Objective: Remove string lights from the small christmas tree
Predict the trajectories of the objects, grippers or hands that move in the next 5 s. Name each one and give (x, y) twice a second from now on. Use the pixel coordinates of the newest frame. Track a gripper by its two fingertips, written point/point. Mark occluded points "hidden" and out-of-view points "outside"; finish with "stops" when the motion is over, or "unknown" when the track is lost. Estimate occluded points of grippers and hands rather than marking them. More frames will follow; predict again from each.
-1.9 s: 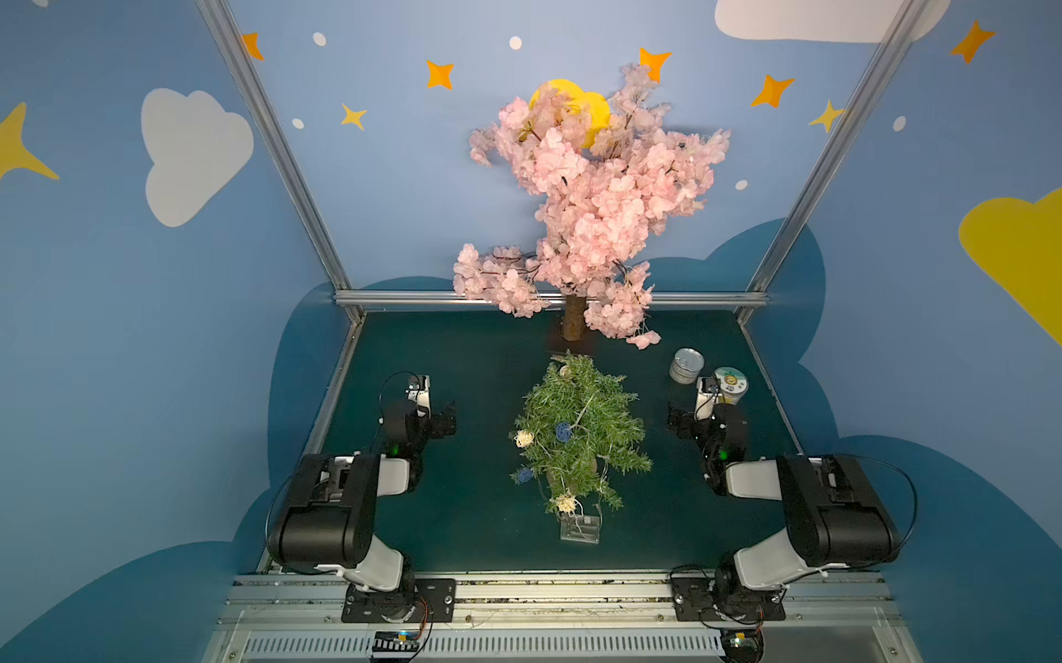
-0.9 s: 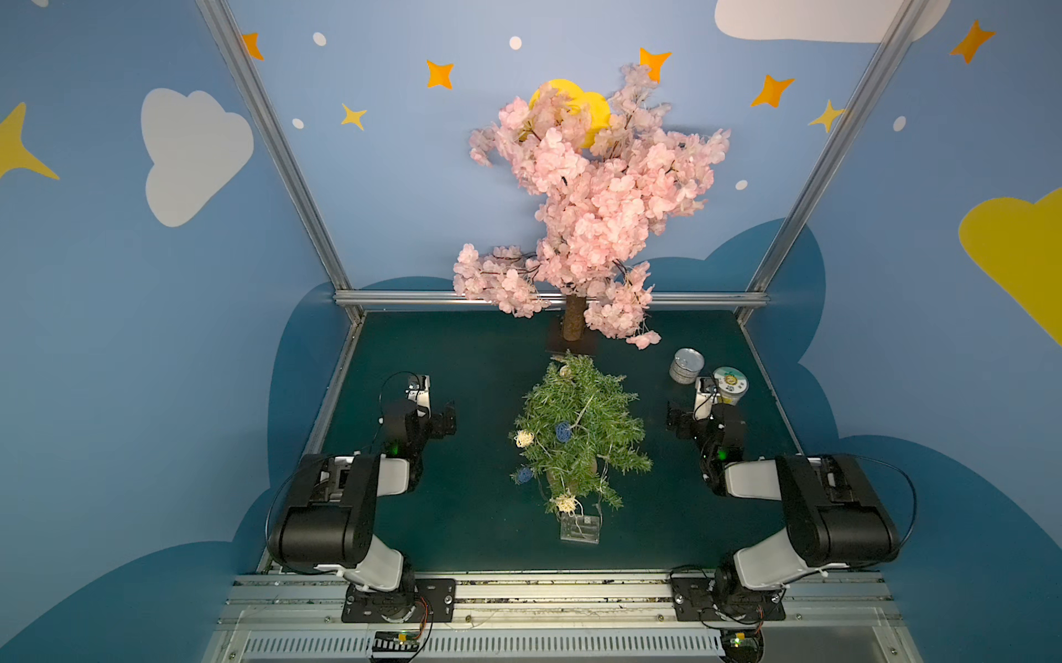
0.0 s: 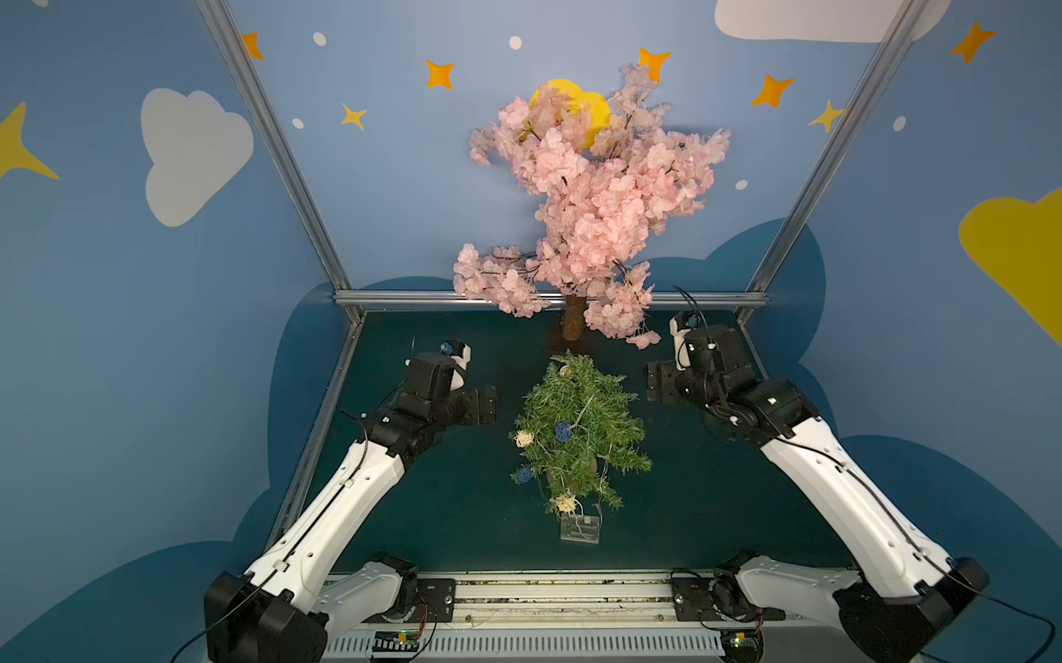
left gripper: (496, 393)/(496, 418) (515, 425)/(513, 453) (518, 428)/(515, 458) (521, 432)/(517, 463) stops
right gripper: (647, 368)/(647, 396) (591, 410)/(598, 440) (544, 417)/(552, 445) (516, 420)/(524, 445) (510, 422)/(520, 447) (529, 427)/(534, 440) (545, 428)/(548, 439) (557, 429)/(561, 440) (550, 427)/(556, 444) (541, 428)/(547, 442) (555, 427)/(559, 435)

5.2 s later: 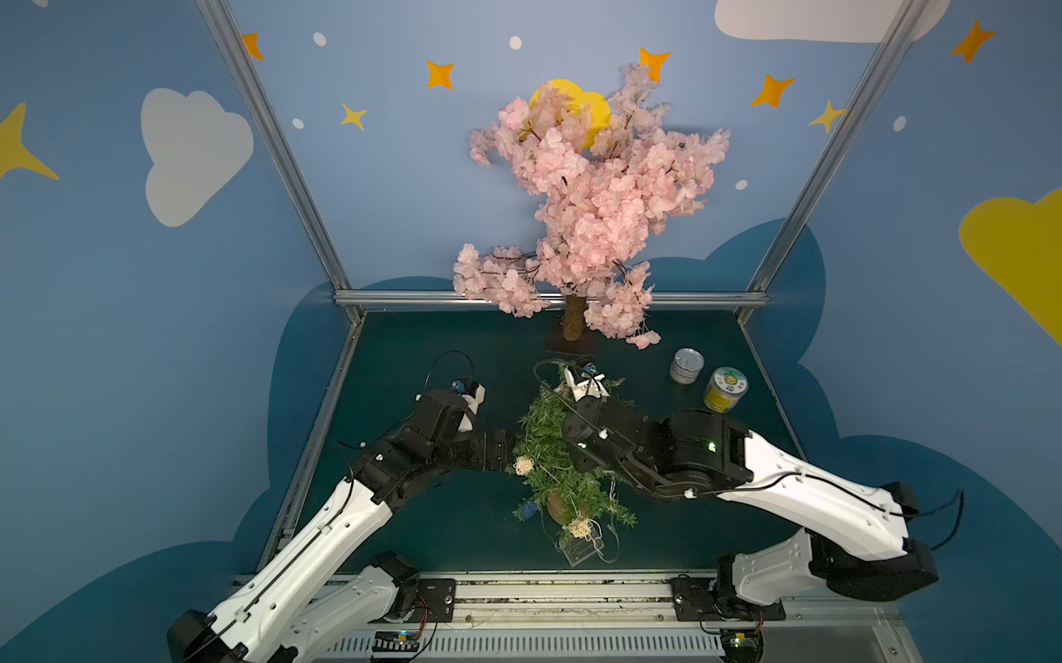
string lights with rattan balls: (564, 477) (567, 481) (569, 484) (572, 486) (576, 487) (580, 489) (586, 481) (596, 472) (600, 469) stops
left gripper: (526, 434)/(523, 466) (527, 435)/(523, 467) (527, 436)/(524, 468) (528, 436)/(525, 469) (529, 437)/(526, 470) (531, 437)/(527, 471) (530, 436)/(527, 470) (529, 435)/(526, 469) (546, 431)/(537, 468) (568, 428)/(551, 467) (602, 381)/(588, 411)
right gripper: (564, 426)/(568, 433) (576, 422)/(579, 428) (588, 417)/(590, 424) (602, 409)/(604, 416) (619, 397)/(620, 402) (636, 384)/(636, 389) (623, 364)/(623, 369) (603, 352)/(603, 357) (590, 346)/(590, 351) (579, 341)/(579, 346) (596, 332)/(596, 337)

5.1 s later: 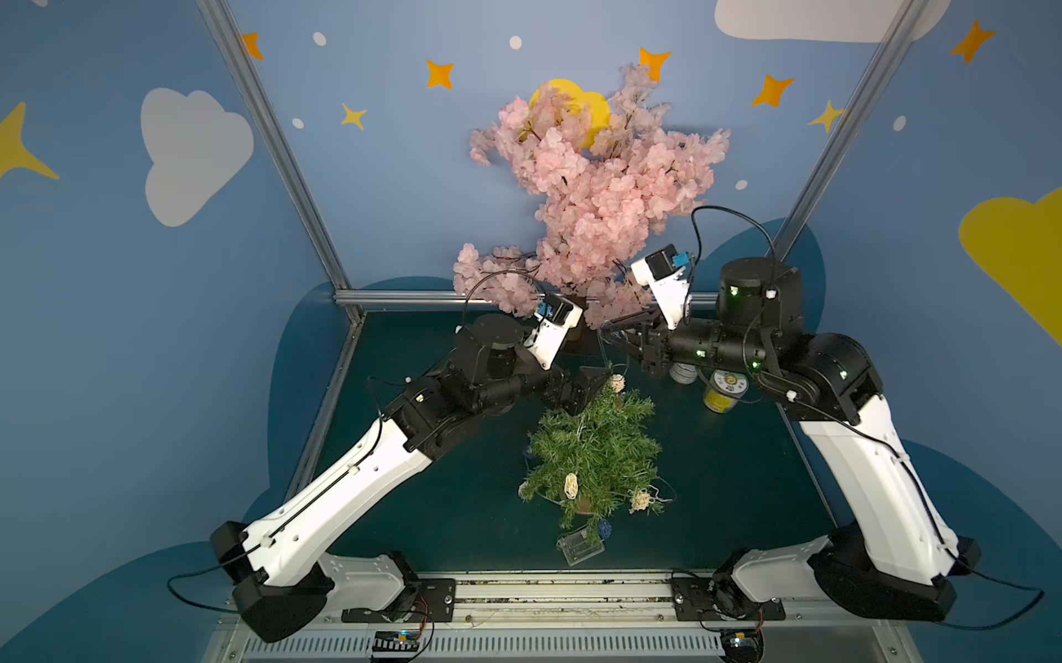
small green christmas tree: (594, 451) (591, 448) (587, 445) (582, 437) (575, 424) (571, 416) stops
string lights with rattan balls: (602, 464) (598, 459) (594, 453) (587, 448) (577, 442) (571, 438) (572, 434) (570, 435) (568, 436) (571, 443) (581, 448)
left gripper: (609, 371)/(596, 399) (605, 361)/(596, 382) (602, 351)/(597, 364) (590, 346)/(587, 355) (573, 346)/(571, 354) (562, 338)/(561, 344) (558, 320)/(558, 326) (544, 322)/(544, 328) (526, 338)/(526, 345) (551, 365)/(551, 371) (617, 365)/(616, 371)
right gripper: (599, 330)/(599, 335) (593, 331)/(594, 338) (587, 333)/(588, 340) (599, 338)/(595, 350) (623, 346)/(610, 366) (637, 355)/(617, 377) (637, 363)/(613, 384) (635, 372)/(618, 390) (639, 378)/(621, 393) (636, 383)/(624, 406) (619, 386)/(606, 421)

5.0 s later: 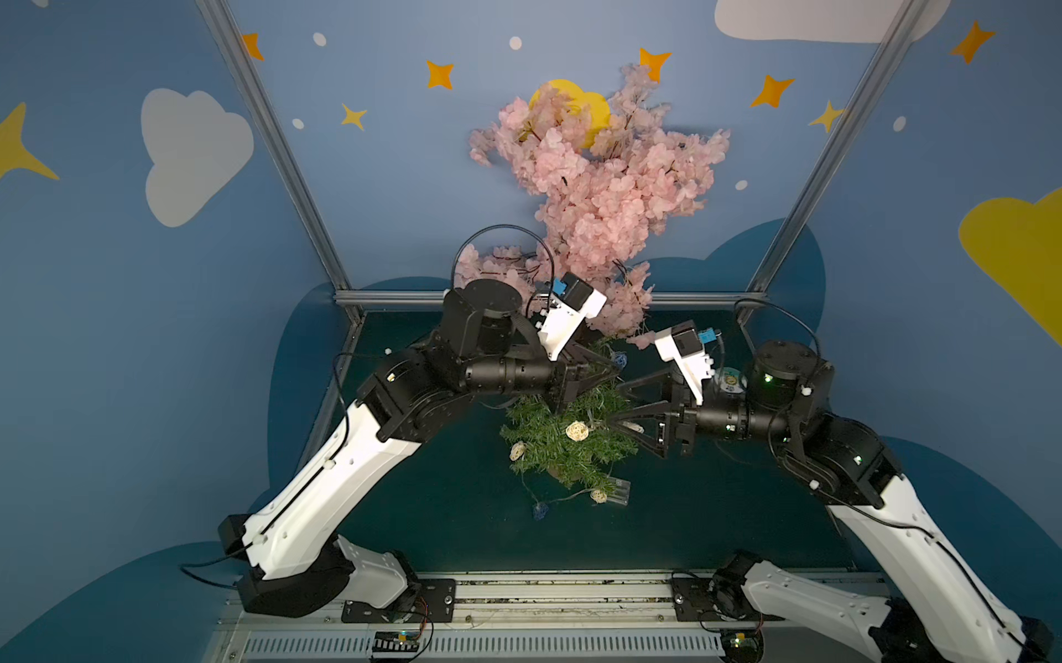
string lights with rattan balls: (581, 448) (586, 443) (588, 442) (593, 443) (604, 441) (613, 415) (598, 394) (574, 387) (571, 382) (563, 379) (547, 392)
left gripper: (617, 365)/(616, 371) (633, 345)/(632, 351) (639, 334)/(638, 342) (623, 337)/(619, 348) (586, 348)/(577, 365) (561, 365)/(547, 398) (546, 352)/(532, 386) (553, 323)/(541, 352) (580, 315)/(569, 343) (570, 303)/(567, 317) (516, 307)/(517, 314)
right gripper: (619, 386)/(606, 421) (609, 390)/(591, 420) (608, 392)/(593, 411) (624, 394)/(619, 402) (664, 369)/(661, 374) (689, 292)/(687, 298) (654, 235)/(652, 240) (585, 234)/(583, 239) (567, 221)/(566, 226) (546, 230)/(546, 235) (527, 272)/(527, 278)

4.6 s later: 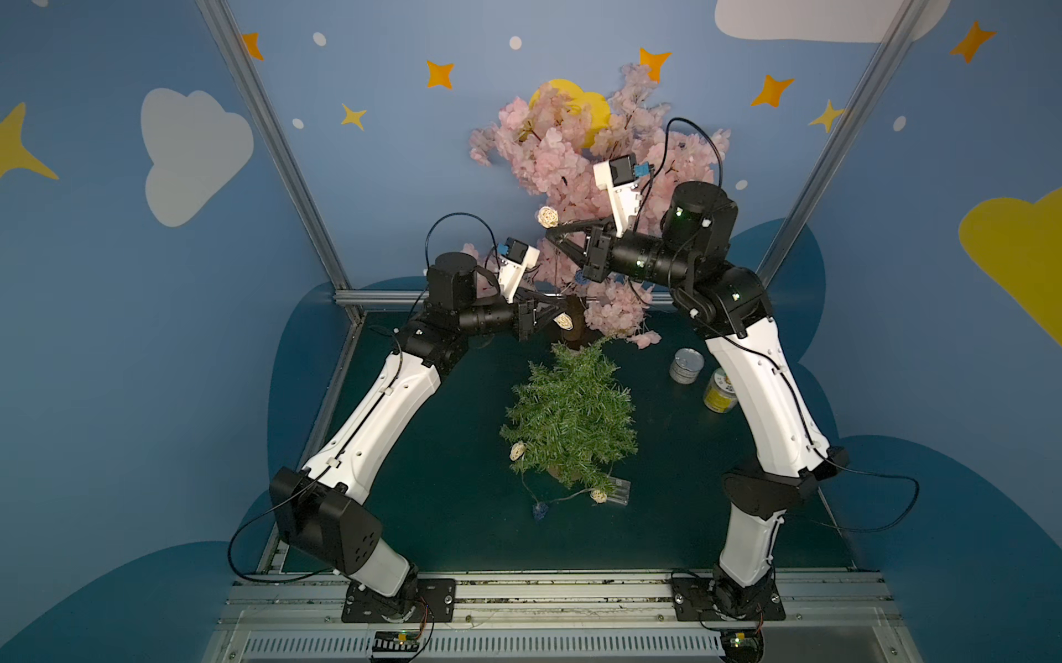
string lights with rattan balls: (563, 378) (543, 395) (520, 419) (503, 439) (503, 443) (506, 443) (507, 440) (505, 439) (501, 440) stops
left gripper: (568, 303)/(566, 312) (503, 308)/(505, 314) (446, 340)/(450, 345) (409, 369)/(413, 375) (404, 367)/(409, 374) (410, 358)/(415, 366) (414, 355)/(419, 363) (418, 359)/(423, 364) (415, 364)/(420, 369) (410, 368)/(415, 373) (387, 380)/(392, 385)
right gripper: (546, 230)/(546, 235) (522, 283)/(522, 289) (523, 344)/(527, 357) (518, 395)/(528, 416) (496, 411)/(509, 432) (495, 406)/(505, 426) (485, 400)/(491, 412) (469, 397)/(471, 404) (447, 401)/(450, 412) (417, 393)/(422, 403) (417, 386)/(417, 393)

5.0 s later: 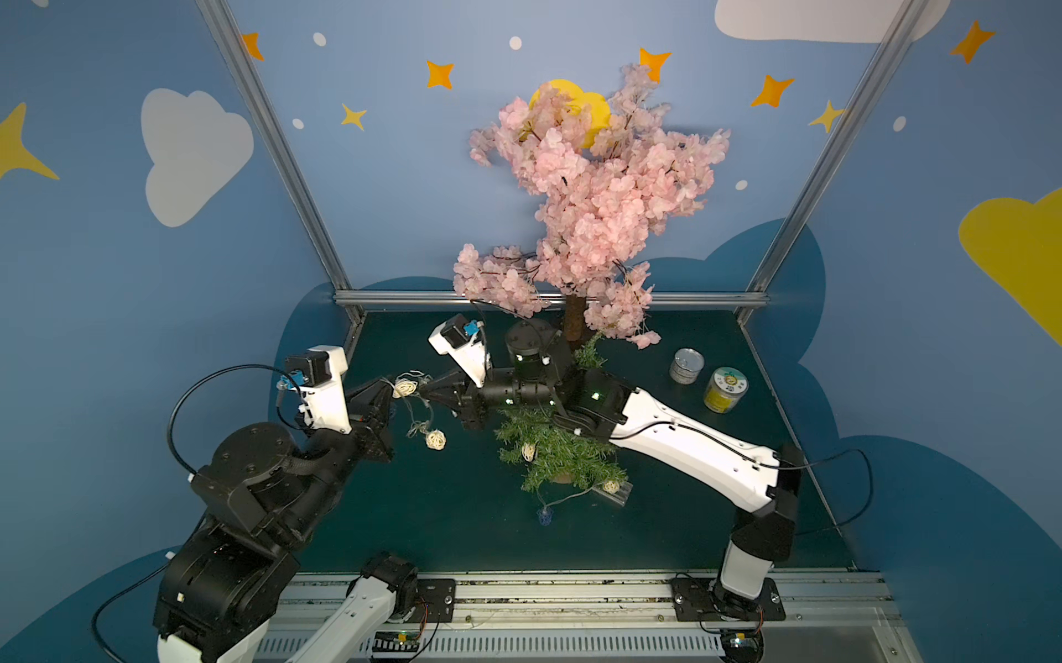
string lights with rattan balls: (494, 444) (502, 448) (523, 450) (552, 451) (605, 436) (611, 430) (576, 442) (557, 448) (538, 455) (521, 467) (516, 477)
left gripper: (387, 380)/(392, 385) (413, 374)/(416, 381) (421, 372)/(427, 377) (422, 381)/(464, 392) (436, 387)/(484, 399) (466, 403)/(506, 416) (521, 444)/(546, 460) (534, 454)/(546, 465) (493, 457)/(498, 462) (472, 471)/(477, 477) (503, 479)/(508, 487)
right gripper: (417, 386)/(417, 393) (452, 368)/(453, 374) (469, 359)/(469, 366) (550, 367)/(550, 374) (678, 346)/(675, 352) (675, 334)/(672, 340) (585, 346)/(584, 352) (545, 354)/(545, 361) (529, 369)/(529, 375) (491, 389)/(491, 396) (450, 414)/(450, 421)

